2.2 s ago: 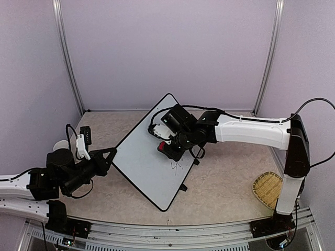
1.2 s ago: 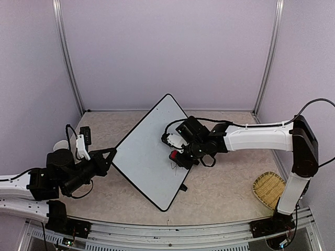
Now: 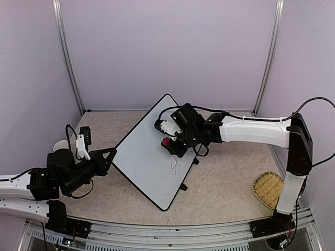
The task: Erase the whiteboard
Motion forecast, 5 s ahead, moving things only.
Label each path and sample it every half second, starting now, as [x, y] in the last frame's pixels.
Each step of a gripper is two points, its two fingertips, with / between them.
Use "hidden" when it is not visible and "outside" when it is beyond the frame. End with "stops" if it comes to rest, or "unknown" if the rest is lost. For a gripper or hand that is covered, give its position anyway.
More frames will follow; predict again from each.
red and black eraser: [169, 145] [178, 156] [177, 152] [179, 152] [180, 152] [181, 151] [173, 138] [179, 146] [181, 148] [177, 140] [178, 140]
robot's right gripper: [168, 149]/[171, 145] [178, 159]/[181, 155] [177, 155]/[180, 151] [169, 142]/[172, 139] [180, 156]/[183, 152] [181, 155]/[183, 151] [171, 139]/[174, 136] [178, 150]/[181, 146] [181, 152]/[184, 148] [171, 136]/[174, 133] [178, 146]/[182, 143]

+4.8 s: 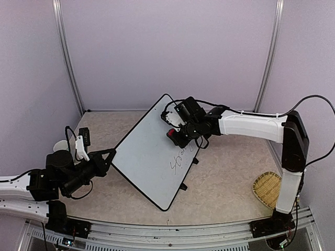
red and black eraser: [174, 136] [180, 142] [176, 136] [174, 135] [176, 132] [168, 136] [148, 156] [136, 174] [152, 158] [172, 140] [171, 152]
robot's right gripper: [173, 140]/[176, 136] [181, 148]/[185, 145] [172, 139]/[175, 136] [173, 137]/[176, 135] [177, 131]/[181, 129] [167, 136]/[171, 134] [146, 158]/[149, 154] [133, 182]/[135, 177] [152, 158]/[155, 154] [173, 137]/[176, 135] [170, 153]/[174, 150]

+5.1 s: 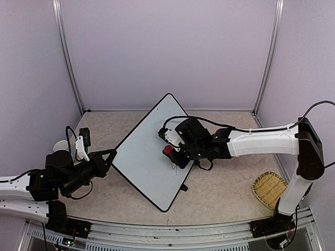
red and black eraser: [171, 154] [168, 172] [163, 188] [156, 199] [161, 189] [170, 178] [165, 190] [164, 193] [173, 184] [164, 200] [165, 200]
robot's right gripper: [170, 156]/[173, 152] [165, 173]/[168, 169] [161, 189]/[164, 185] [151, 205]/[153, 200] [160, 190]/[162, 185] [170, 178]/[173, 174] [161, 196]/[164, 191] [164, 194]/[166, 190] [173, 186]/[176, 182] [160, 205]/[163, 200] [163, 199]/[165, 195]

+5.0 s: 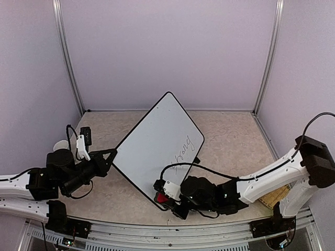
red and black eraser: [164, 201] [171, 160] [170, 166] [173, 169] [182, 176] [183, 175] [178, 167] [179, 165] [182, 167] [177, 159] [178, 159]
robot's right gripper: [162, 203]/[164, 198] [168, 160]/[172, 155] [171, 168]/[174, 163] [173, 169]/[175, 165] [184, 178]/[186, 173] [188, 181]/[190, 176] [175, 163]/[177, 159] [176, 163]/[179, 158] [184, 170]/[187, 166] [173, 155]/[176, 151] [177, 158]/[180, 154]

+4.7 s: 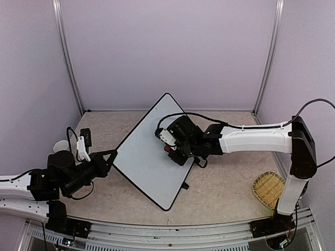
red and black eraser: [171, 152] [185, 166] [189, 172] [180, 161] [180, 161] [187, 168] [183, 163] [178, 156] [178, 154] [178, 152] [178, 151]
robot's right gripper: [172, 153]/[175, 149] [186, 168]/[188, 164] [190, 174]/[193, 169] [176, 156]/[179, 151] [180, 161]/[183, 157] [189, 171]/[192, 167] [181, 160]/[184, 156] [181, 158]/[184, 154] [188, 164]/[191, 160] [182, 157]/[185, 153] [178, 152]/[181, 148]

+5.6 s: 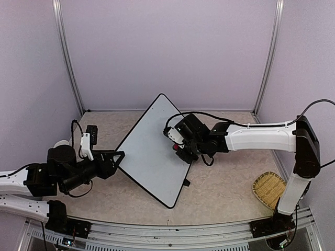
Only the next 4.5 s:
red and black eraser: [179, 150] [182, 147] [188, 148] [189, 147] [189, 147] [187, 147] [184, 143] [182, 148] [188, 157] [185, 154]
robot's left gripper: [114, 152]/[123, 153] [113, 126]/[129, 126] [126, 120]/[137, 119] [134, 118]/[143, 117] [136, 119]/[144, 119] [138, 119]/[142, 119] [140, 119]/[142, 119] stops
robot's right gripper: [180, 152]/[183, 147] [182, 148]/[186, 144] [189, 148]/[192, 144] [192, 151]/[196, 147] [189, 147]/[193, 143] [188, 147]/[192, 143] [186, 143]/[190, 139] [184, 149]/[187, 145] [188, 159]/[191, 155] [188, 159]/[191, 155]

